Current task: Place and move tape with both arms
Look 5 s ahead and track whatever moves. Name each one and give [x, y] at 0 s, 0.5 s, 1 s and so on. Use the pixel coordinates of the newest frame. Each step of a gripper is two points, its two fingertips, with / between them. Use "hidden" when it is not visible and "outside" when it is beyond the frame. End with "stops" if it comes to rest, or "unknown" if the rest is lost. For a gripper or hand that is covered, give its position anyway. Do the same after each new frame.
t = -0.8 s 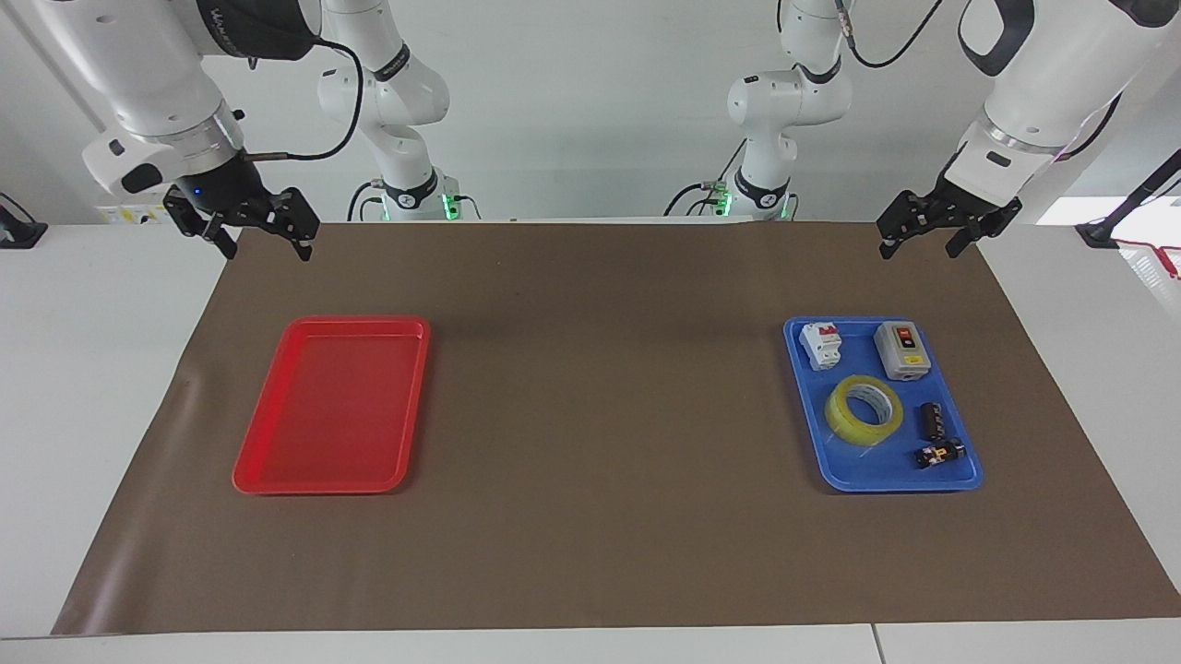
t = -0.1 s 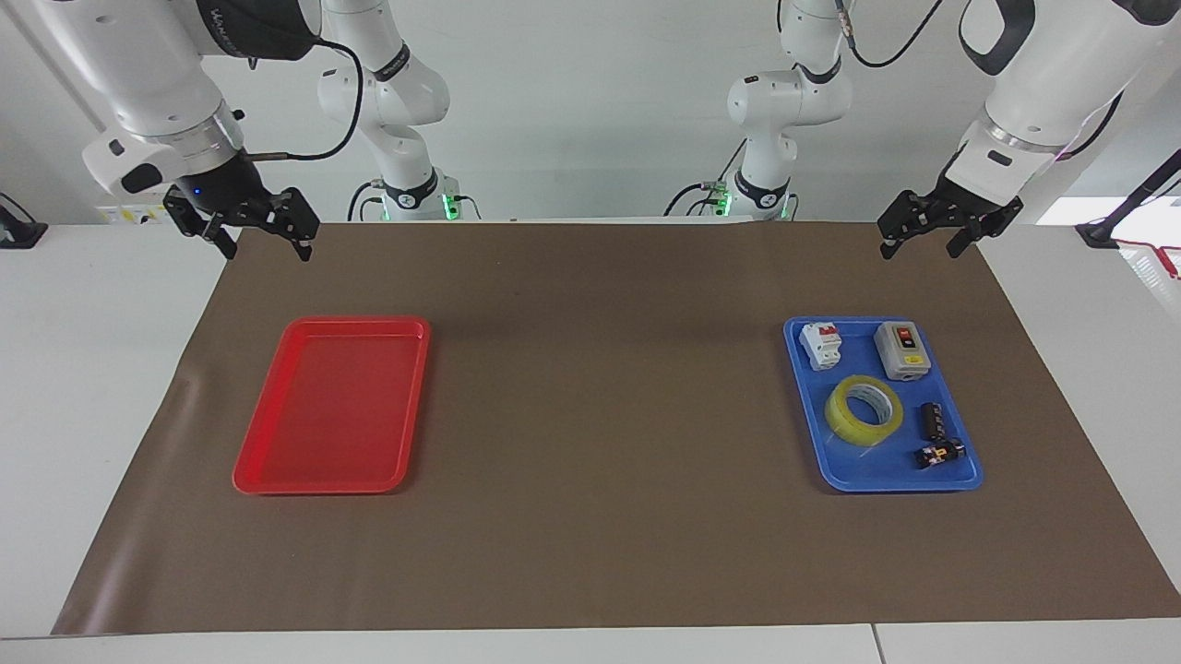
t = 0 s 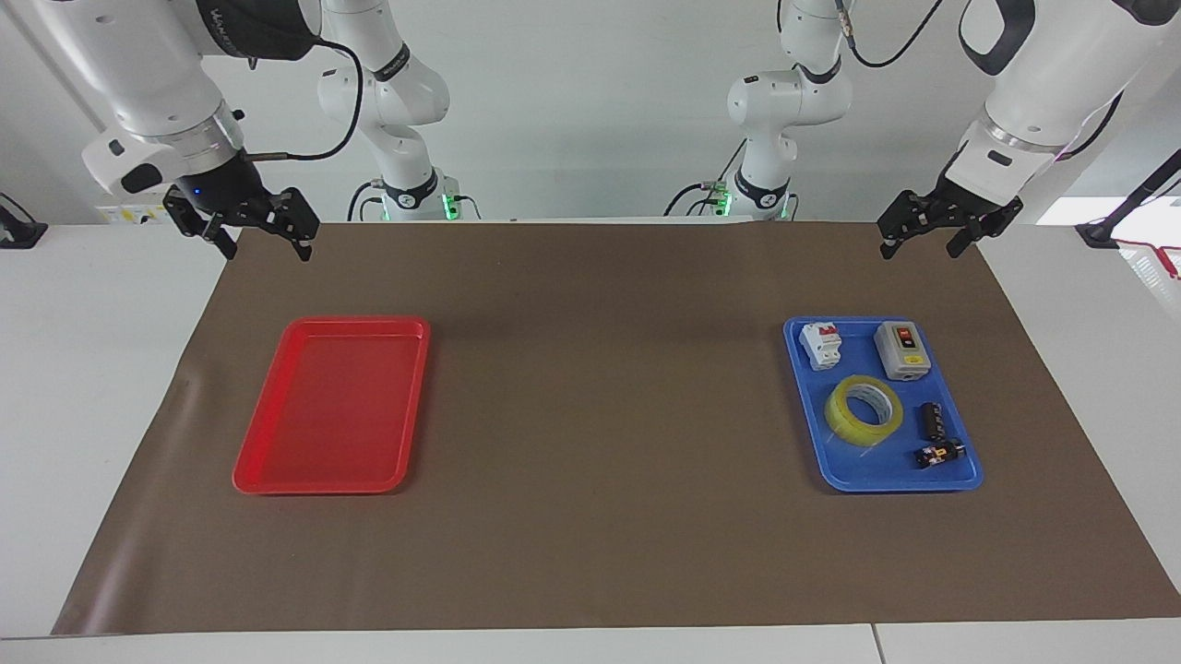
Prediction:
yellow tape roll: [864, 409] [864, 409] [864, 409] [864, 409] [864, 409] [857, 403] [716, 391] [622, 408] [609, 415] stops
robot's left gripper: [892, 251]/[955, 249] [896, 267]/[958, 264] [908, 366]/[961, 359] [897, 400]/[938, 393] [885, 410]/[915, 405] [887, 405]/[898, 403] [743, 383]/[754, 378] [627, 401]/[638, 397] [638, 409]/[670, 395] [835, 322]/[887, 304] [888, 258]/[948, 253]
robot's right gripper: [234, 252]/[304, 254] [234, 252]/[304, 254] [233, 252]/[303, 254] [233, 252]/[303, 254] [233, 252]/[303, 254] [233, 252]/[303, 254] [228, 252]/[298, 255] [222, 265]/[291, 265] [239, 288]/[303, 282] [396, 321]/[456, 316] [496, 375]/[551, 372]

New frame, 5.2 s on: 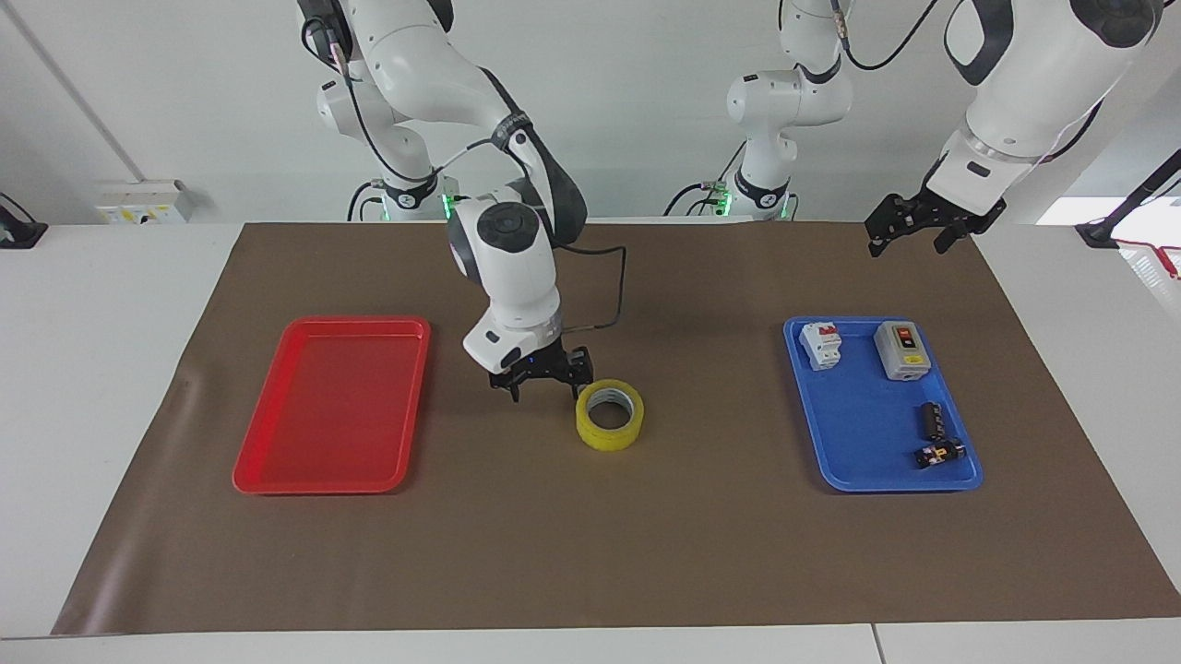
yellow tape roll: [609, 415] [609, 415] [603, 412] [548, 390] [408, 338] [333, 360] [334, 379] stops
robot's right gripper: [518, 397]/[573, 395] [557, 416]/[608, 411] [562, 421]/[590, 414] [525, 410]/[537, 408] [359, 347]/[373, 345] [287, 376]/[300, 373] [301, 397]/[314, 394] [307, 396]/[319, 393] [277, 401]/[324, 391] [239, 298]/[303, 304] [218, 217]/[280, 229]

